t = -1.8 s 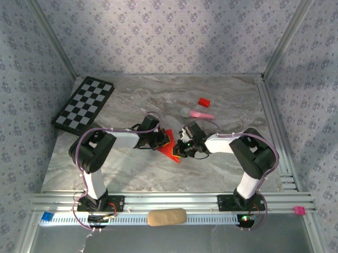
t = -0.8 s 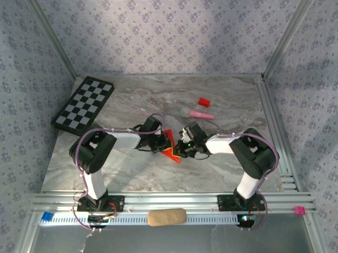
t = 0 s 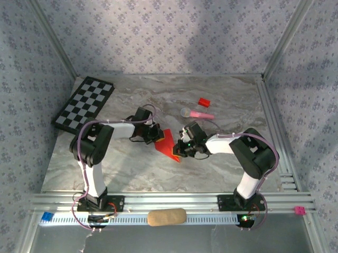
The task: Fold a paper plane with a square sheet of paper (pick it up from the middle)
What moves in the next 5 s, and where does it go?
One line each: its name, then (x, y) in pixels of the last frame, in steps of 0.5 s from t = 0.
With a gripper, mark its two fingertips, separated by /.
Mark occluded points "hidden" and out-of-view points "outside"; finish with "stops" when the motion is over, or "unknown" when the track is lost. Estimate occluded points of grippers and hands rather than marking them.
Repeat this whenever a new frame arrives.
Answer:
robot's left gripper: (163, 138)/(164, 138) (156, 130)/(156, 130) (151, 127)/(151, 126) (164, 128)/(165, 127) (164, 142)/(165, 142) stops
robot's right gripper: (173, 154)/(173, 154) (173, 154)/(173, 154) (173, 155)/(173, 155) (173, 155)/(173, 155) (173, 155)/(173, 155) (177, 159)/(177, 159) (181, 162)/(181, 162) (170, 155)/(170, 155) (176, 162)/(176, 162) (179, 157)/(179, 157) (169, 148)/(169, 148)

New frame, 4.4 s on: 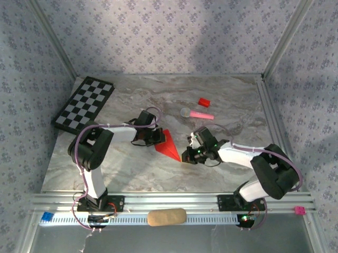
robot's left gripper: (164, 141)/(165, 141) (164, 141)/(165, 141) (164, 141)/(165, 141) (164, 141)/(164, 141) (164, 141)/(164, 141) (164, 141)/(165, 141) (164, 141)/(165, 140) (163, 139)/(164, 138) (168, 146)/(168, 146) (160, 139)/(160, 139) (156, 135)/(156, 135)
robot's right gripper: (181, 161)/(181, 161) (170, 149)/(170, 149) (167, 147)/(167, 147) (170, 150)/(170, 150) (179, 159)/(179, 159) (182, 157)/(182, 157) (174, 153)/(174, 153) stops

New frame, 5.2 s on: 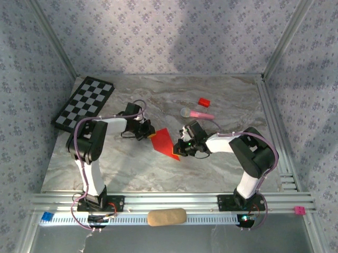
robot's left gripper: (155, 134)/(155, 134) (149, 129)/(150, 128) (167, 138)/(167, 138) (165, 142)/(166, 142) stops
robot's right gripper: (173, 153)/(173, 153) (173, 153)/(173, 153) (173, 154)/(173, 154) (176, 158)/(176, 158) (180, 164)/(180, 164) (181, 160)/(184, 162) (180, 160)/(183, 161) (179, 159)/(181, 160) (178, 159)/(182, 161) (177, 158)/(180, 160) (175, 154)/(178, 156)

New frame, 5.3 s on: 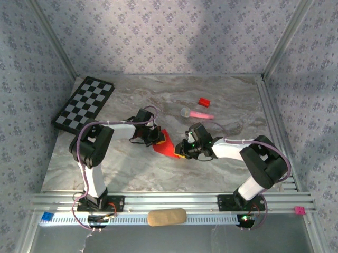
red folded paper: (164, 143) (171, 139) (179, 134) (189, 131) (190, 138) (181, 150) stops
robot's left gripper: (164, 141)/(165, 141) (163, 141)/(166, 139) (155, 125)/(162, 122) (138, 128)/(146, 125) (123, 131)/(132, 126) (122, 132)/(131, 127) (140, 139)/(148, 135) (149, 139)/(156, 136) (154, 139)/(159, 137) (161, 137)/(165, 134) (172, 137)/(174, 135)
robot's right gripper: (175, 153)/(177, 154) (176, 153)/(176, 153) (189, 144)/(189, 144) (205, 144)/(206, 144) (193, 152)/(193, 151) (171, 161)/(177, 158) (181, 154)/(182, 154) (178, 155)/(178, 155) (176, 156)/(176, 156) (175, 153)/(176, 154) (193, 146)/(196, 148)

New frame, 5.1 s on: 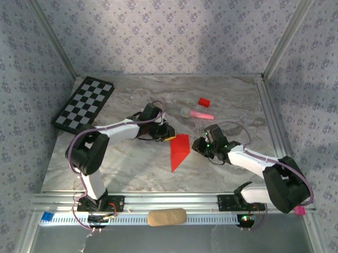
robot's left gripper: (173, 137)/(175, 136) (173, 142)/(174, 142) (171, 143)/(173, 143) (171, 143)/(173, 142) (171, 143)/(173, 143) (171, 143)/(173, 142) (171, 143)/(173, 142) (171, 143)/(173, 142) (170, 143)/(173, 141) (165, 136)/(171, 134) (163, 138)/(168, 138)
robot's right gripper: (193, 147)/(197, 149) (191, 148)/(194, 150) (187, 146)/(191, 149) (184, 145)/(188, 147) (184, 143)/(187, 145) (183, 143)/(186, 145) (183, 143)/(186, 145) (183, 143)/(186, 145) (184, 144)/(184, 144) (186, 141)/(186, 141) (190, 144)/(190, 144)

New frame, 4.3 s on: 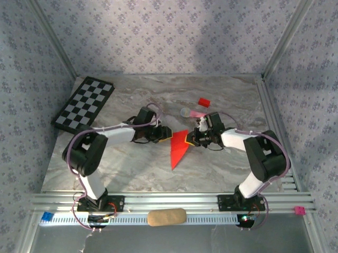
robot's left gripper: (167, 138)/(172, 136) (162, 136)/(168, 134) (172, 149)/(178, 153) (175, 154)/(181, 160) (174, 154)/(179, 159) (174, 154)/(178, 158) (174, 154)/(177, 157) (174, 153)/(178, 157) (174, 153)/(177, 156) stops
robot's right gripper: (185, 141)/(185, 141) (189, 144)/(189, 144) (190, 142)/(190, 142) (189, 142)/(190, 142) (189, 142)/(190, 142) (189, 142)/(190, 142) (189, 142)/(190, 142) (189, 142)/(189, 142) (189, 142)/(189, 142) (189, 141)/(189, 142) (196, 139)/(199, 143)

